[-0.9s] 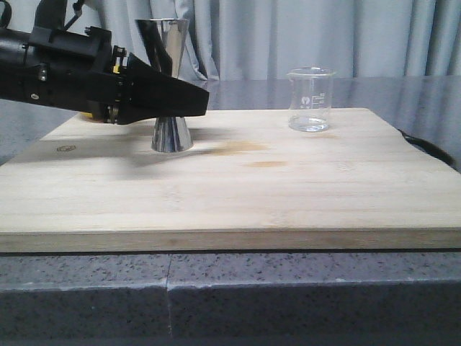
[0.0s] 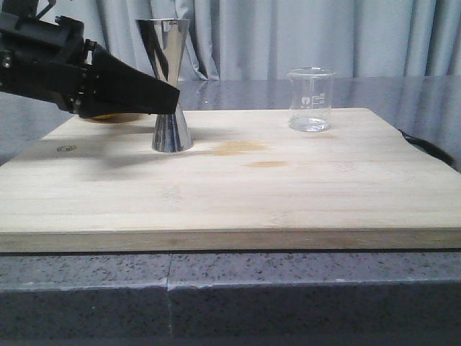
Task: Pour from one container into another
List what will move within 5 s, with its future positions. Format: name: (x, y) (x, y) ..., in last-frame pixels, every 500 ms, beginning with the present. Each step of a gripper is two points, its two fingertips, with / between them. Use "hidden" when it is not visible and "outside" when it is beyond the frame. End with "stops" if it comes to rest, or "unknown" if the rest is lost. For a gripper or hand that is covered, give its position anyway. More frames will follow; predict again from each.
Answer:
robot's left gripper: (168, 100)/(172, 101) (140, 87)/(142, 86) (81, 4)/outside outside stops

